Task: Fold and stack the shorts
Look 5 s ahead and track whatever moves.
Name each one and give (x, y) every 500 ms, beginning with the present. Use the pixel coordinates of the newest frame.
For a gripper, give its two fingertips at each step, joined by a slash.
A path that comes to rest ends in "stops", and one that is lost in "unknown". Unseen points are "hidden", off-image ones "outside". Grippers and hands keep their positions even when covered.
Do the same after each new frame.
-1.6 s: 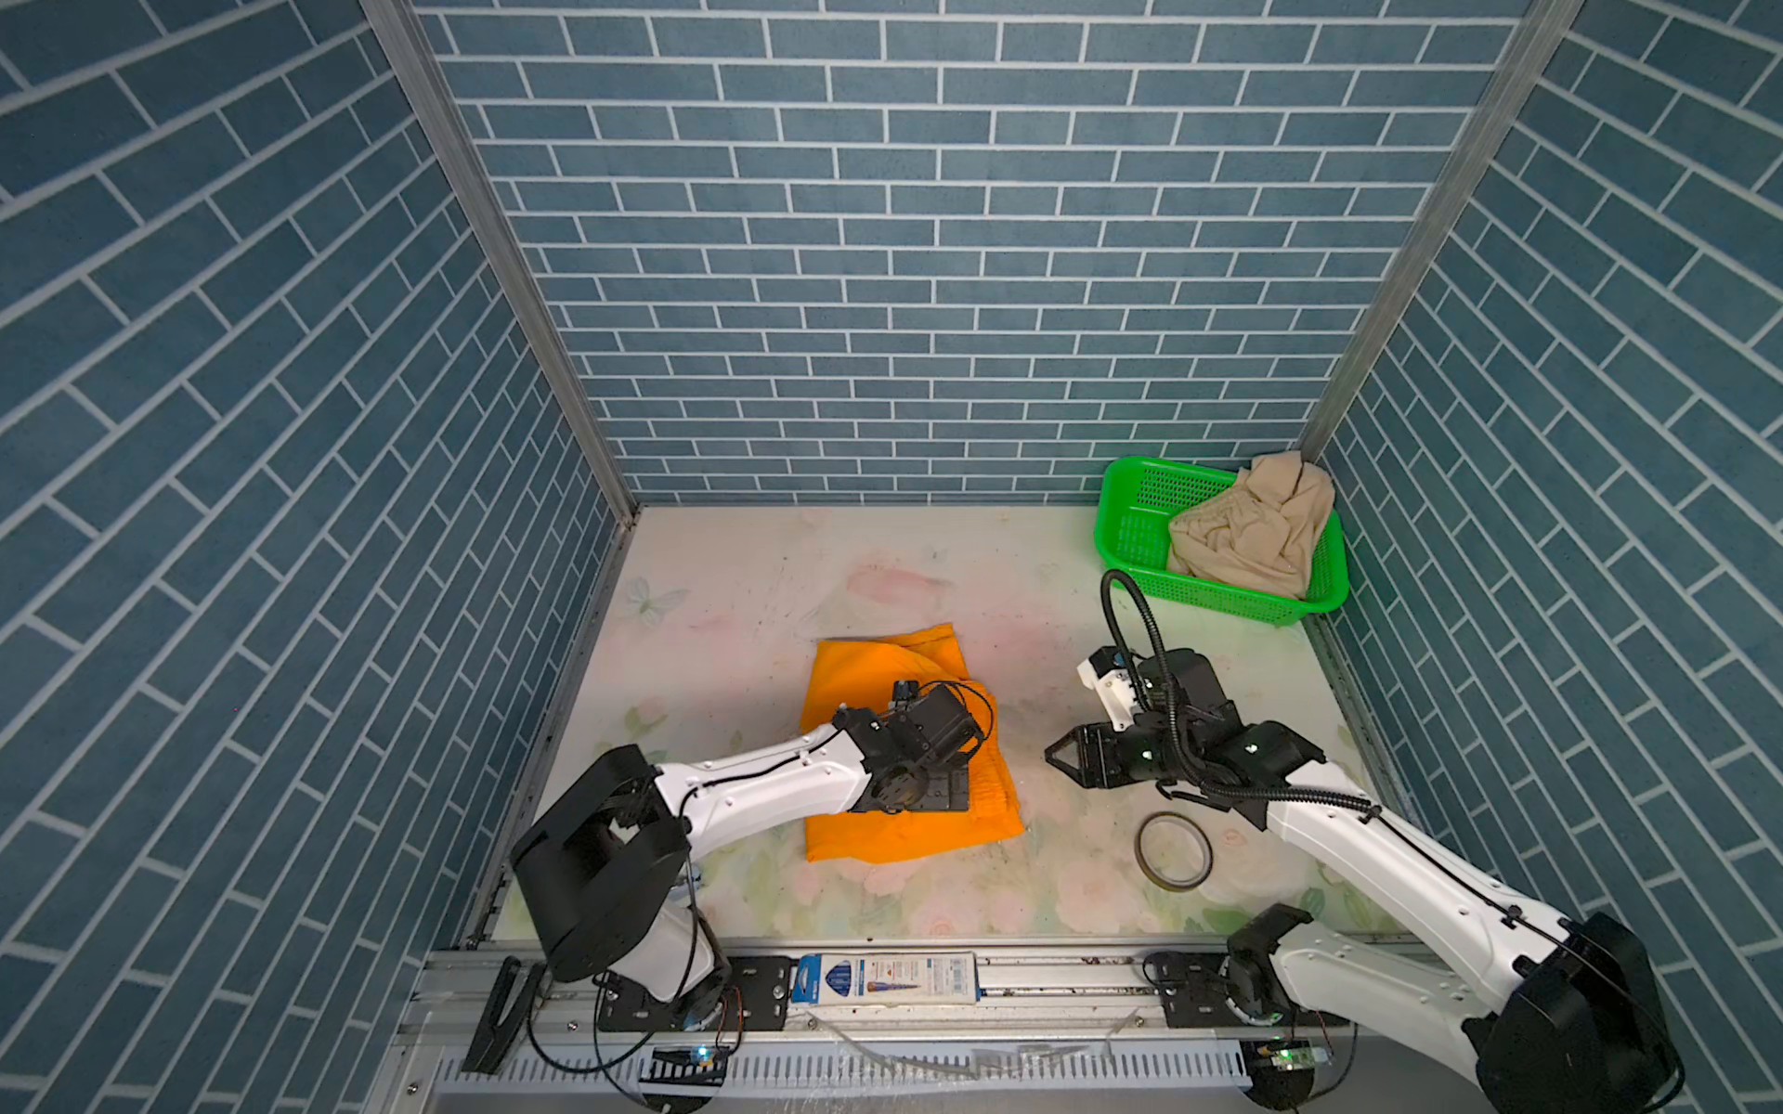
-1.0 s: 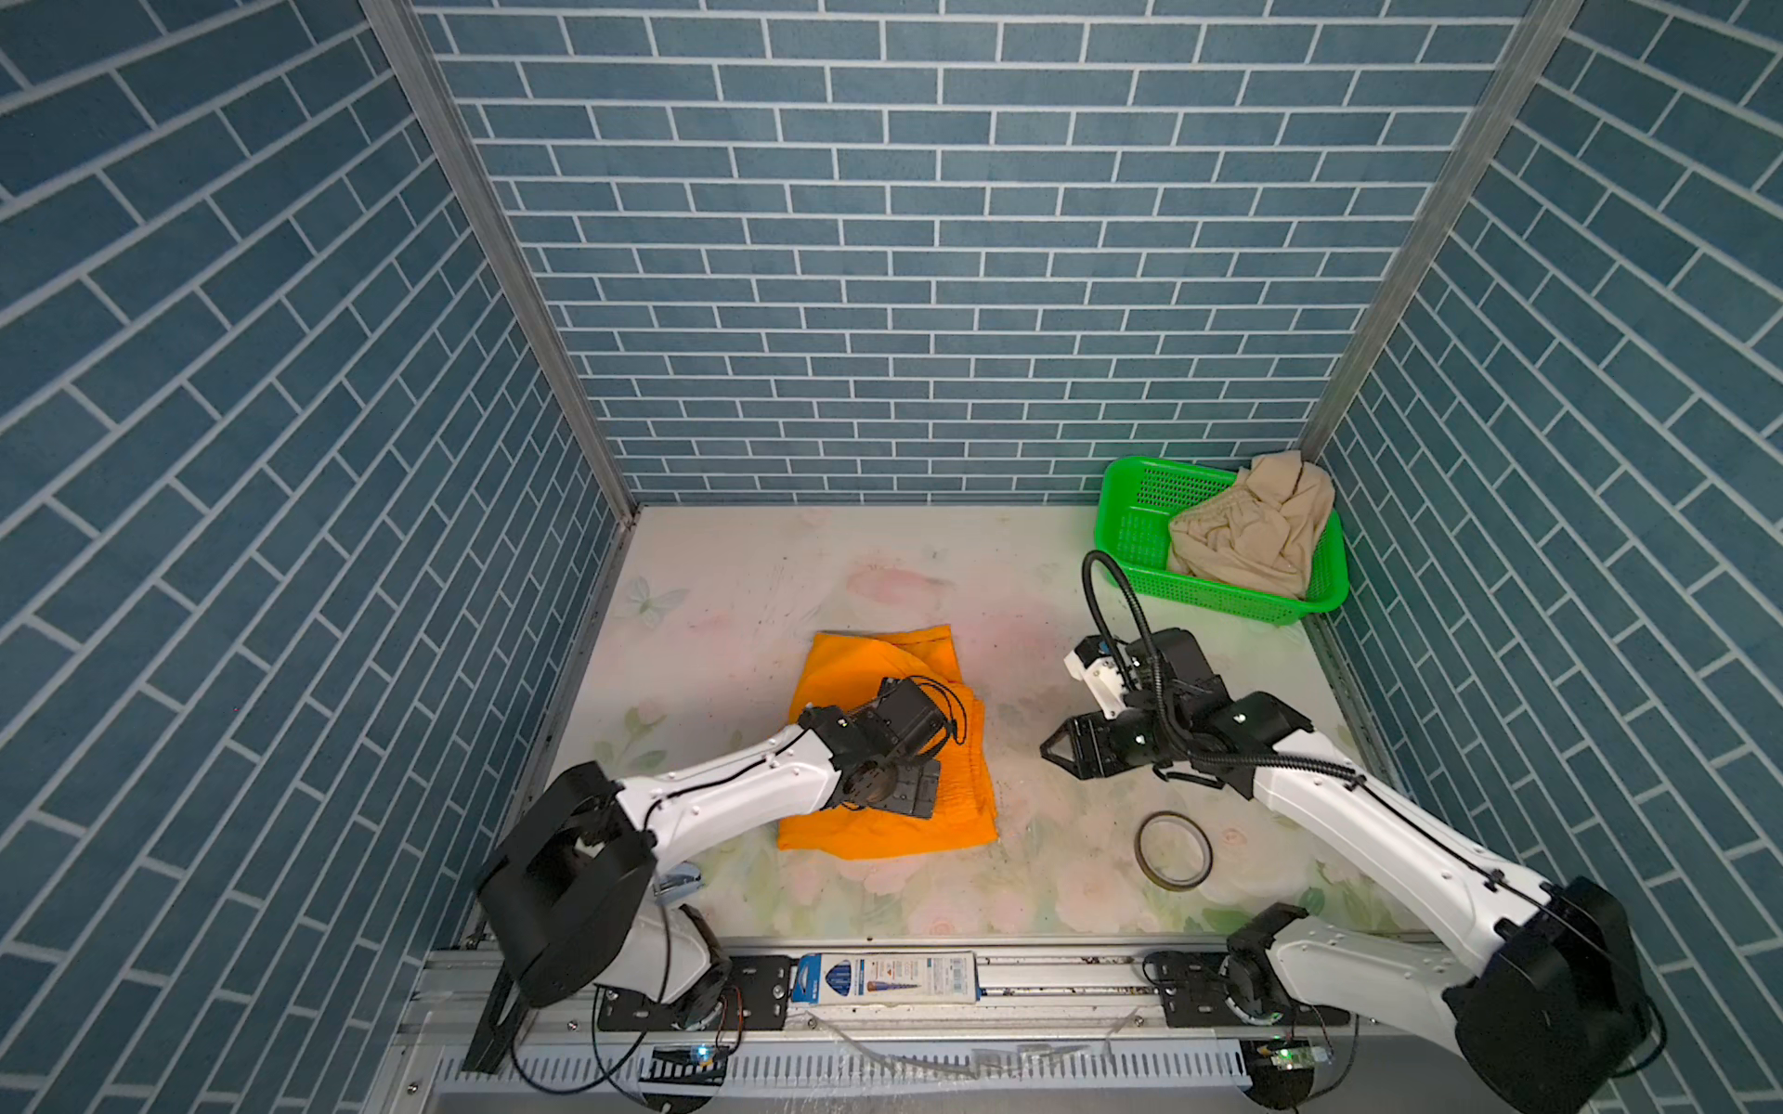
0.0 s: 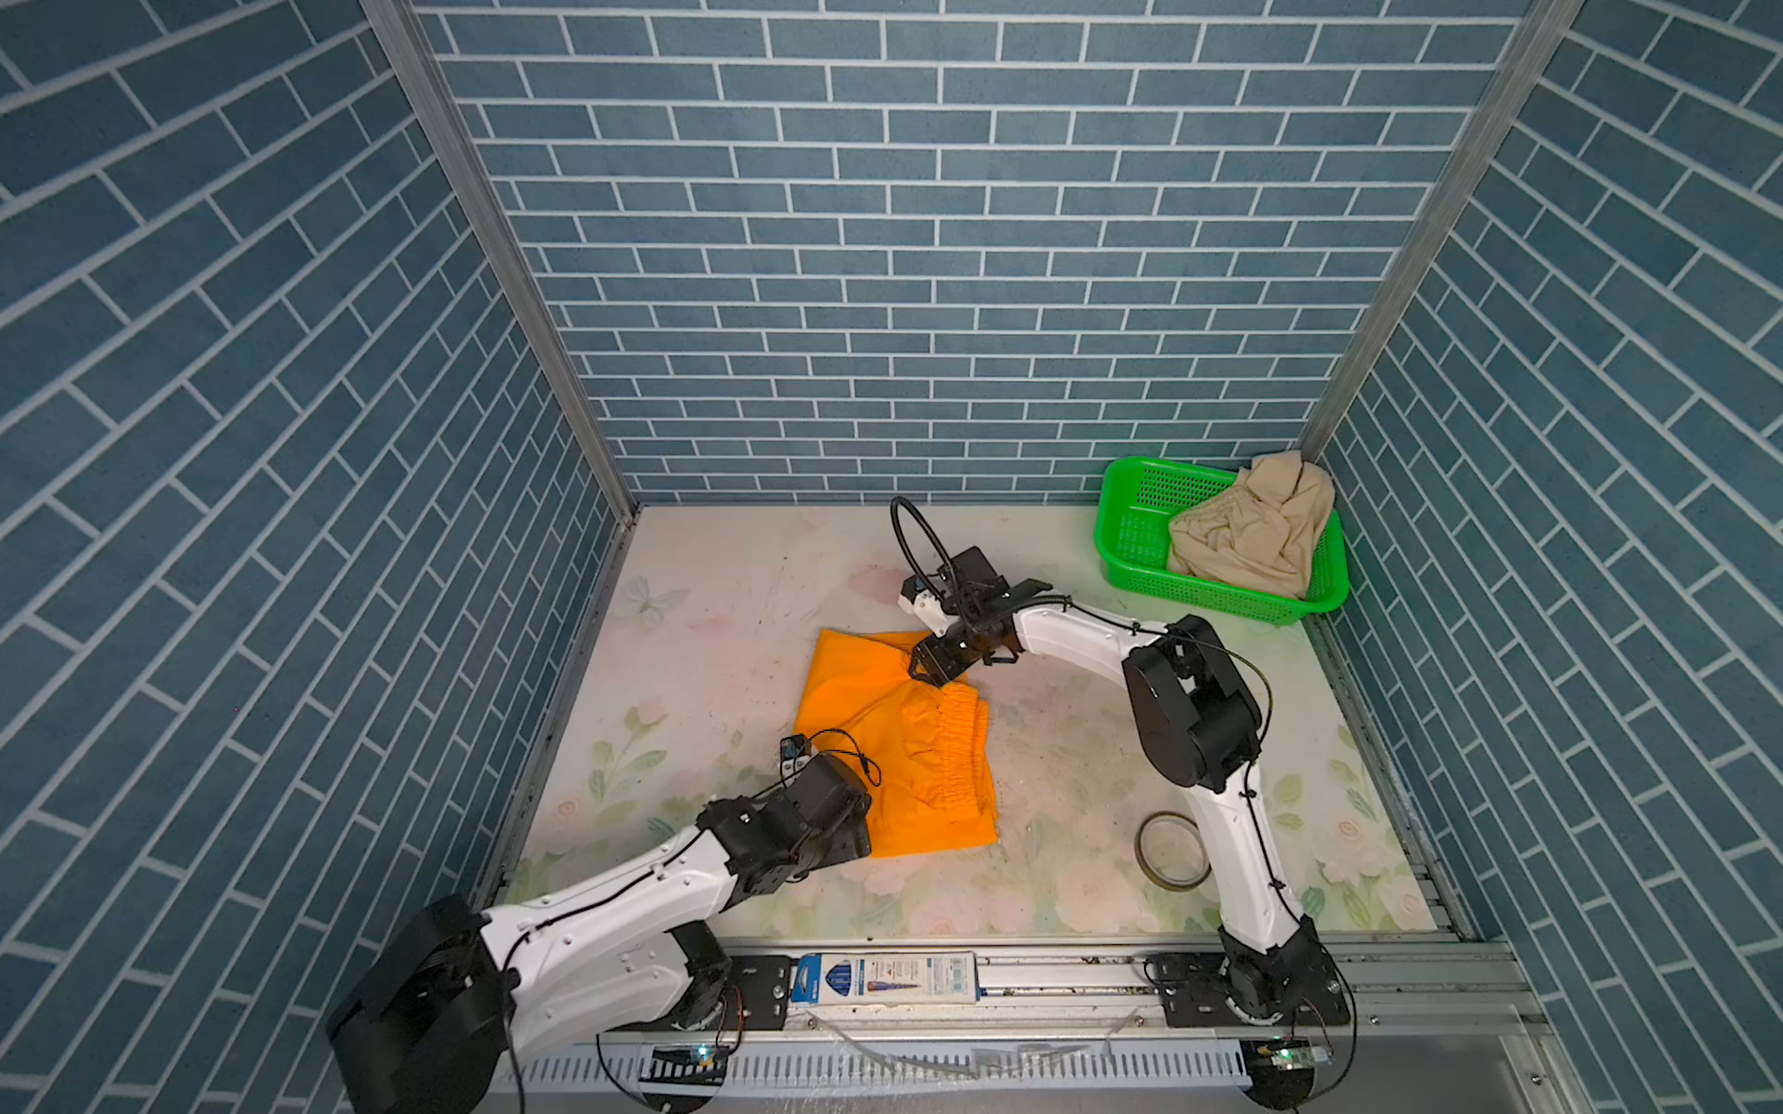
orange shorts: (894, 746) (920, 752) (946, 757) (961, 760) (957, 752) (886, 713) (884, 712) (871, 701) (838, 658) (817, 626) (808, 610)
robot's left gripper: (816, 838)/(868, 824) (819, 755)/(864, 748) (854, 686)/(910, 687) (922, 788)/(987, 787) (926, 770)/(986, 766) (824, 709)/(879, 710) (868, 725)/(933, 731) (883, 772)/(945, 790) (824, 732)/(879, 743) (762, 675)/(814, 683) (789, 658)/(858, 667)
robot's right gripper: (912, 673)/(936, 656) (995, 731)/(1020, 724) (1048, 716)/(1087, 712) (1071, 732)/(1111, 728) (1079, 750)/(1119, 747) (1063, 743)/(1102, 743) (1017, 695)/(1054, 692) (1041, 701)/(1078, 698) stops

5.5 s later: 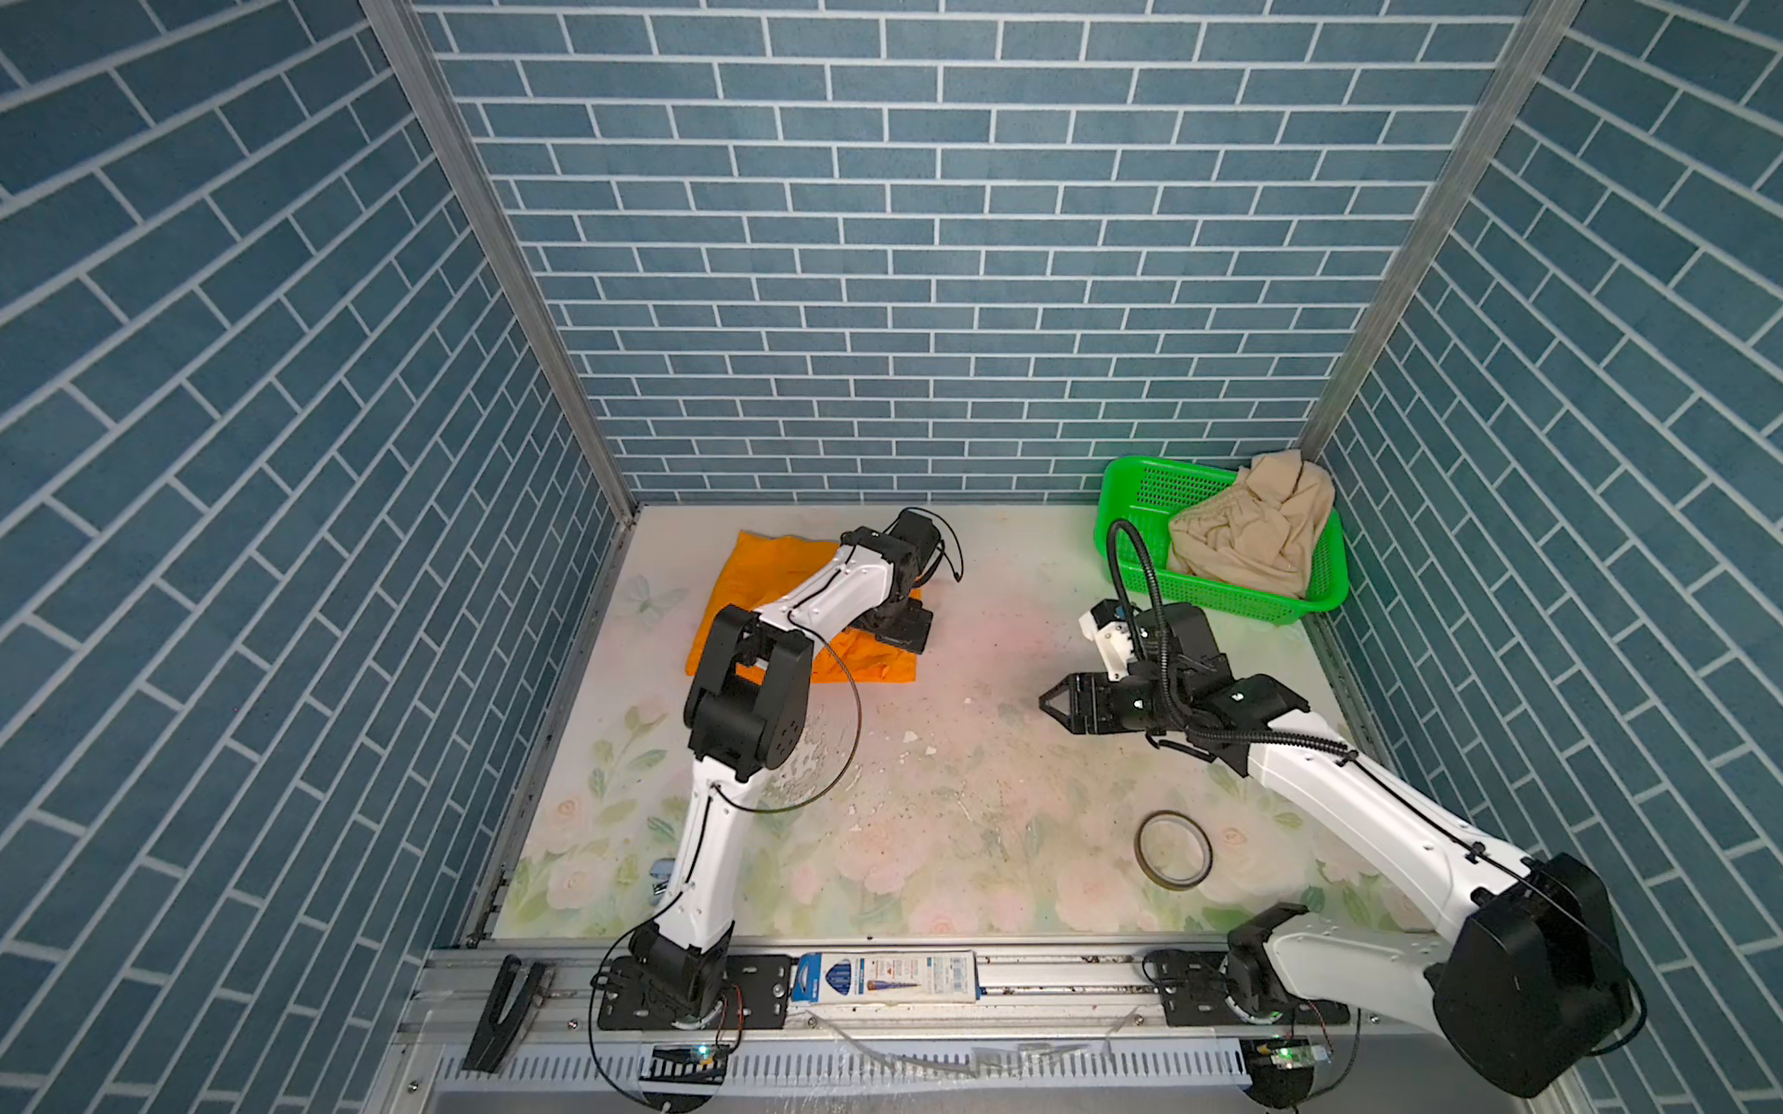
orange shorts: (805, 610) (805, 610) (746, 605) (715, 604) stops
beige drawstring shorts: (1256, 529) (1256, 529) (1256, 529) (1256, 529) (1256, 529) (1256, 529) (1253, 531) (1243, 535) (1187, 493) (1006, 511) (964, 674)
robot's left gripper: (850, 624)/(908, 639) (838, 615)/(882, 625) (756, 603)/(802, 610) (713, 602)/(772, 613) (724, 606)/(793, 600) (726, 666)/(795, 658) (711, 679)/(783, 666) (714, 677)/(784, 664) (720, 687)/(789, 674) (709, 684)/(779, 670) (729, 677)/(797, 666)
robot's right gripper: (1043, 702)/(1078, 701) (1055, 703)/(1091, 703) (1055, 693)/(1092, 696) (1077, 645)/(1121, 651) (1209, 564)/(1261, 579) (1214, 562)/(1266, 570) (1204, 575)/(1236, 581) (1209, 552)/(1210, 552) (1191, 438)/(1193, 439) (1045, 369)/(1046, 368) (998, 533)/(999, 533)

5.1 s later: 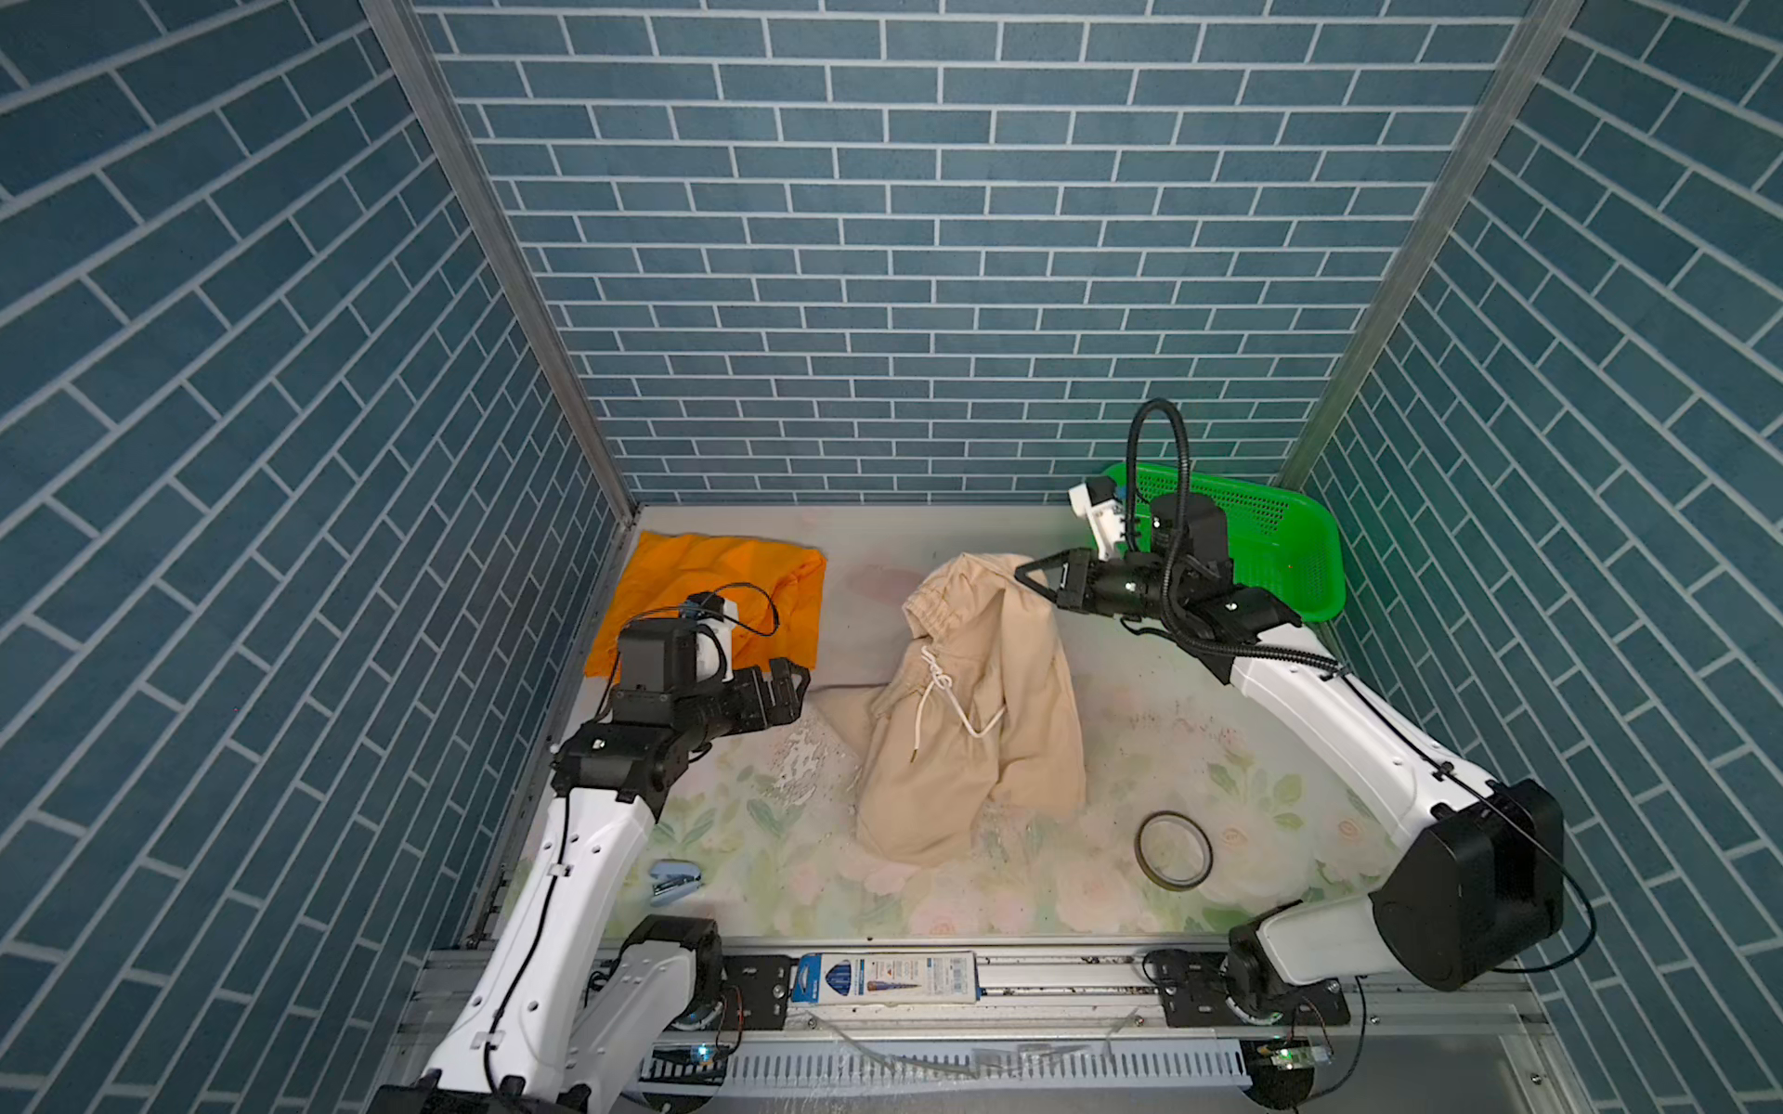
robot's left gripper: (747, 689)/(810, 678) (825, 731)/(879, 719) (897, 690)/(948, 694) (890, 776)/(890, 776) (818, 781)/(874, 788) (812, 730)/(879, 730) (844, 711)/(904, 706) (864, 686)/(902, 675) (894, 692)/(914, 687) (905, 641)/(907, 641) (869, 606)/(871, 607)
robot's right gripper: (1020, 572)/(1021, 572) (1077, 645)/(1078, 646) (1109, 607)/(1136, 603) (1014, 624)/(1039, 600) (1019, 632)/(1043, 612) (1010, 638)/(1033, 620) (1013, 640)/(1014, 640) (1003, 632)/(1004, 632) (1001, 634)/(1002, 634) (1023, 596)/(1024, 596) (1069, 562)/(1071, 561)

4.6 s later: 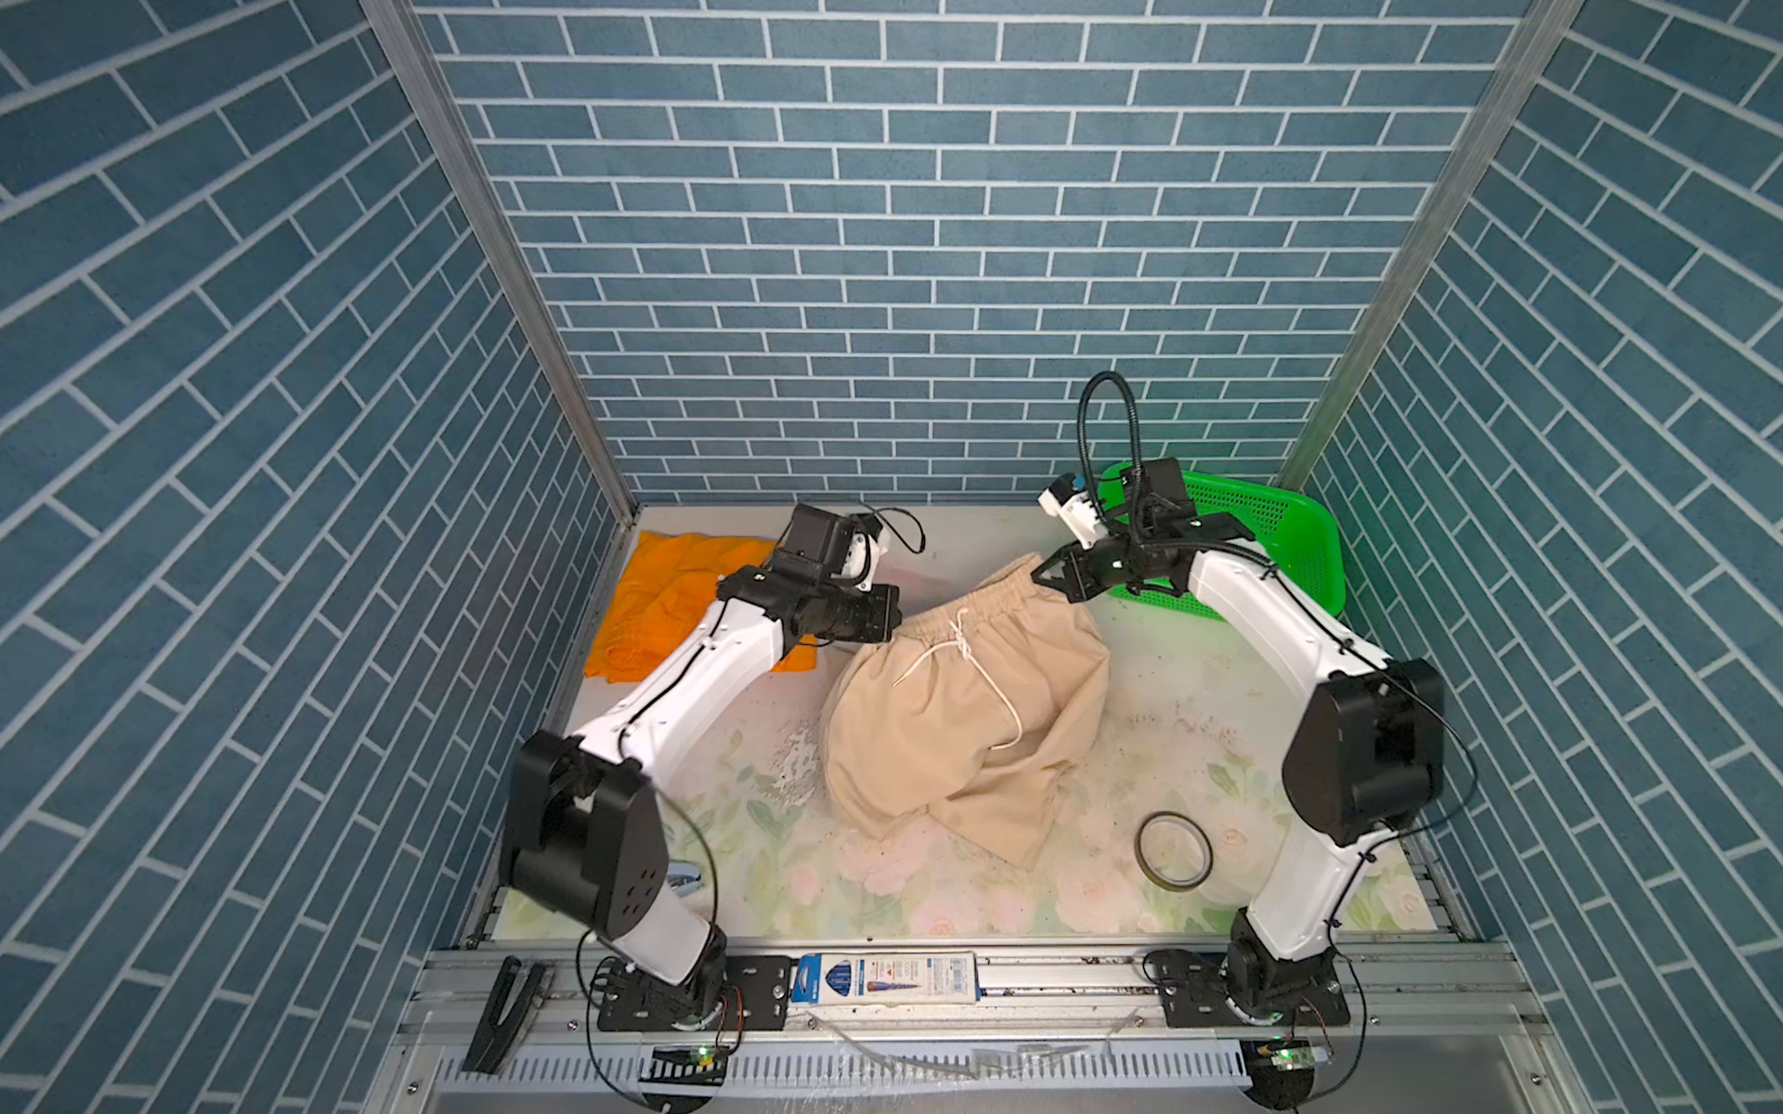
beige drawstring shorts: (967, 716) (962, 718) (954, 761) (950, 763) (950, 763) (950, 763) (956, 746) (966, 683) (958, 668) (944, 735) (922, 707)
robot's left gripper: (899, 619)/(901, 619) (869, 623)/(872, 624) (865, 718)/(872, 718) (849, 767)/(891, 763) (851, 766)/(882, 761) (870, 770)/(872, 770) (866, 694)/(868, 694) (830, 563)/(833, 565) (779, 515)/(782, 517) (801, 524)/(803, 525) (800, 525)/(802, 525)
robot's right gripper: (1032, 578)/(1034, 577) (1071, 573)/(1072, 572) (1047, 693)/(1048, 692) (1030, 728)/(1031, 728) (1026, 727)/(1027, 726) (1027, 726)/(1028, 725) (1044, 675)/(1045, 675) (1109, 541)/(1111, 540) (1164, 481)/(1165, 479) (1031, 502)/(1033, 501) (981, 490)/(989, 489)

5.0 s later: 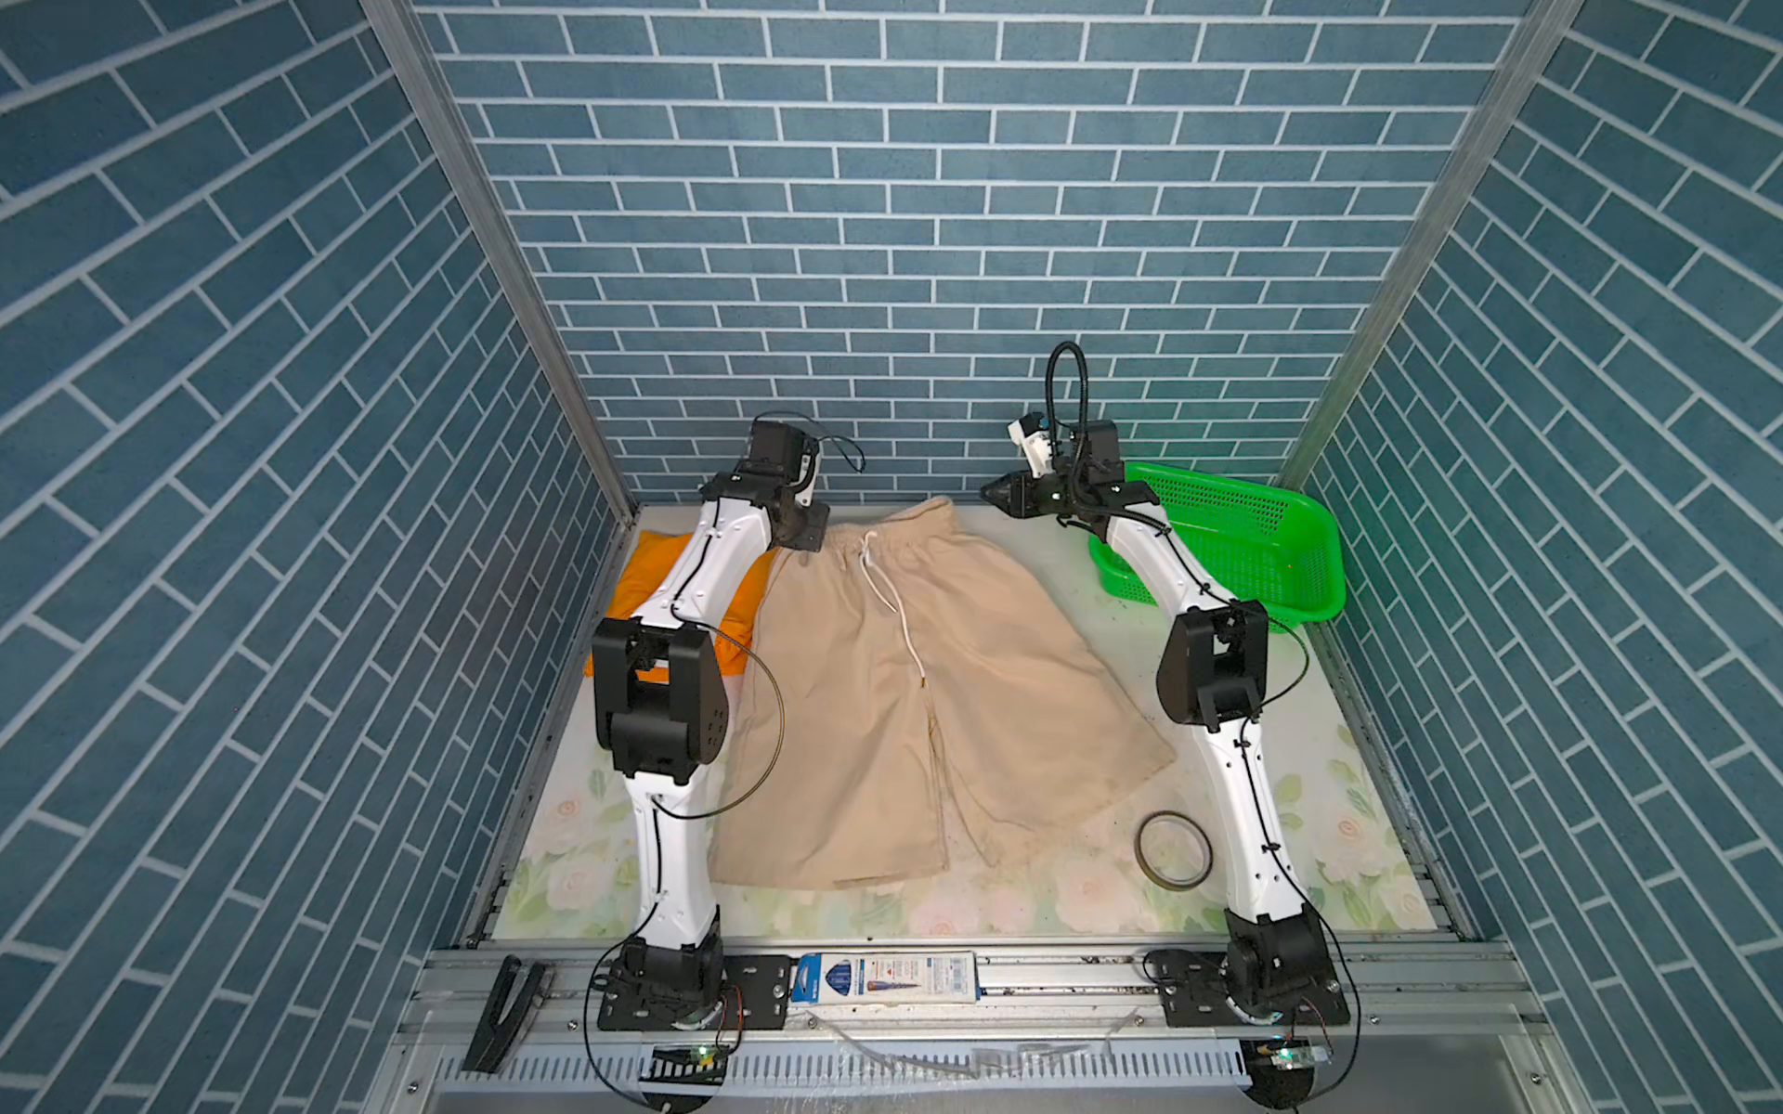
robot's left gripper: (800, 525)/(802, 525) (769, 534)/(776, 534) (714, 541)/(784, 540) (728, 620)/(798, 612) (727, 637)/(797, 629) (723, 576)/(789, 573) (743, 572)/(803, 568) (736, 575)/(796, 570) stops
robot's right gripper: (981, 490)/(989, 489) (989, 581)/(1017, 578) (997, 798)/(1030, 780) (978, 839)/(1013, 821) (929, 841)/(963, 826) (947, 837)/(949, 836) (940, 849)/(960, 841) (945, 827)/(968, 818) (921, 832)/(964, 804) (930, 846)/(980, 814) (949, 835)/(952, 833)

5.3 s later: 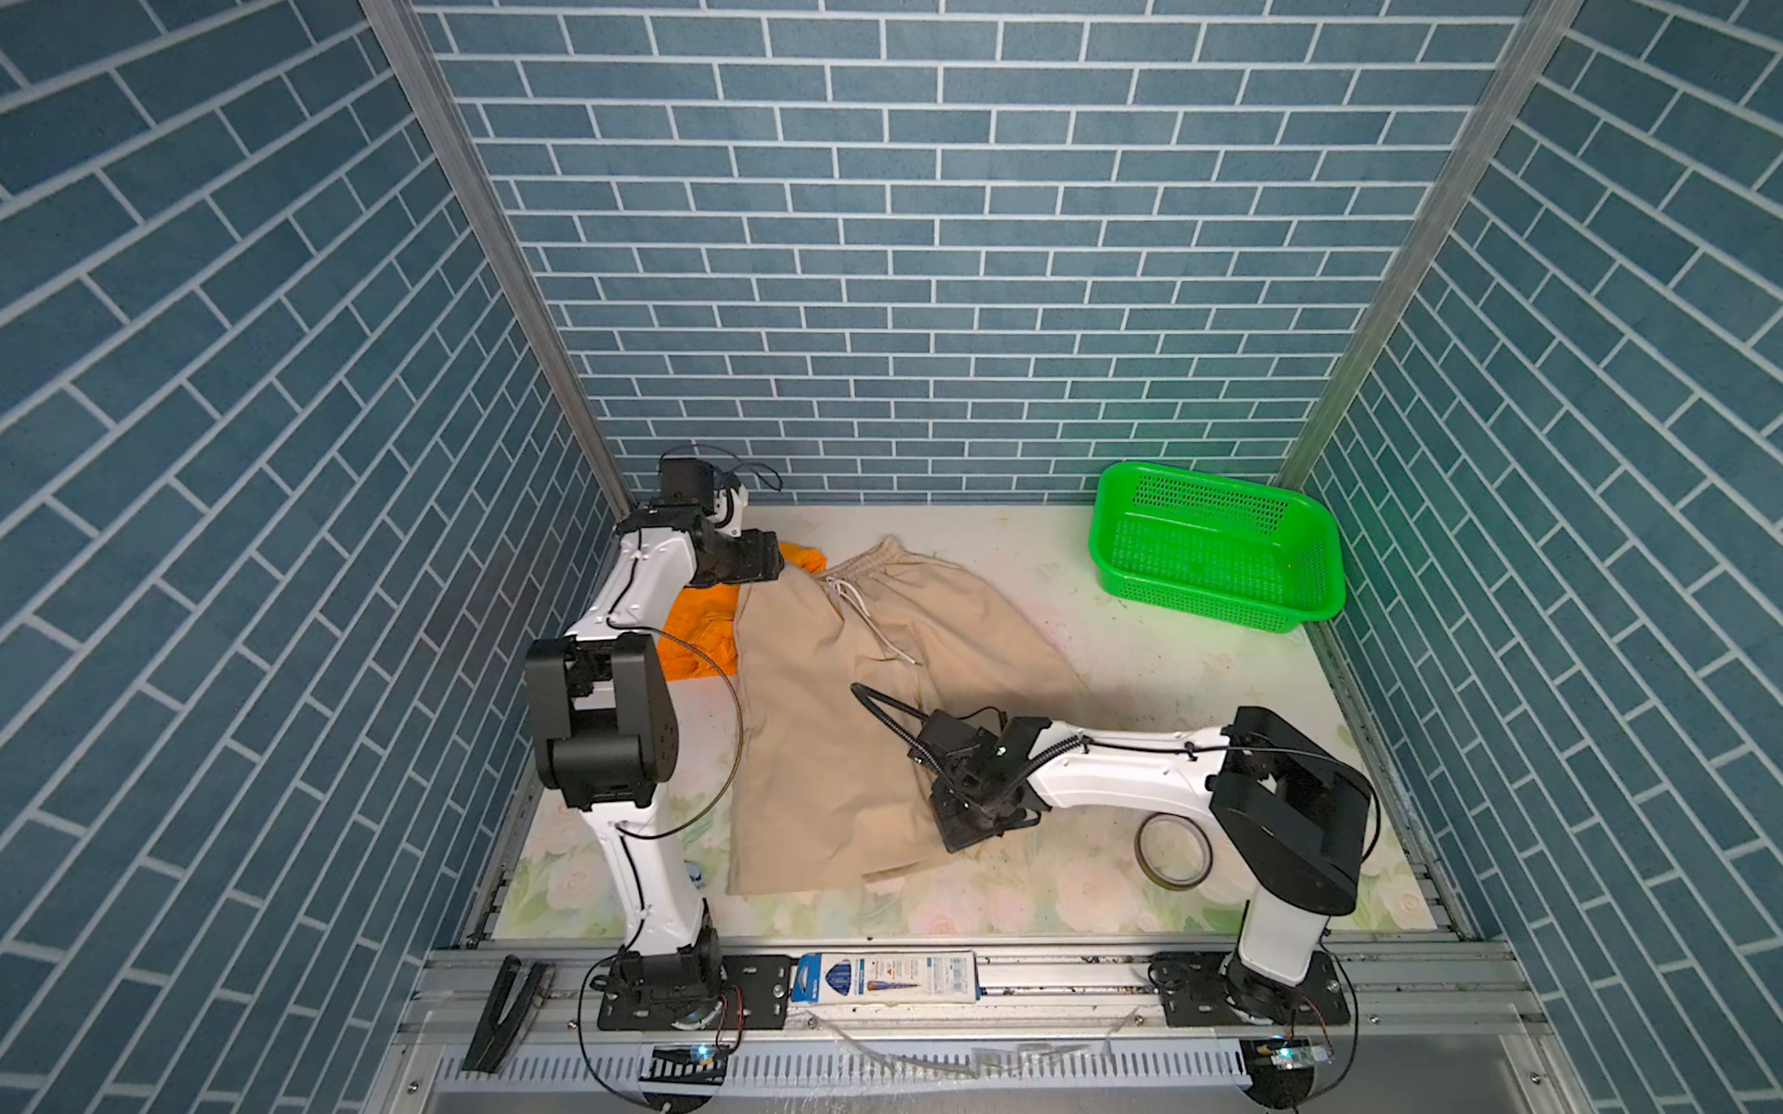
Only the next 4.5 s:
robot's left gripper: (737, 566)/(781, 560) (762, 573)/(770, 572) (749, 589)/(750, 589) (720, 703)/(721, 703) (707, 782)/(764, 741) (696, 750)/(756, 712) (699, 767)/(749, 735) (693, 772)/(739, 739) (710, 751)/(730, 737) (717, 765)/(744, 745)
robot's right gripper: (963, 829)/(964, 828) (988, 818)/(989, 818) (1050, 772)/(1052, 772) (1058, 706)/(1059, 706) (1021, 649)/(1044, 641) (1075, 745)/(1108, 744) (1056, 844)/(1089, 845) (1040, 837)/(1050, 837) (1086, 815)/(1087, 815) (1105, 811)/(1106, 811)

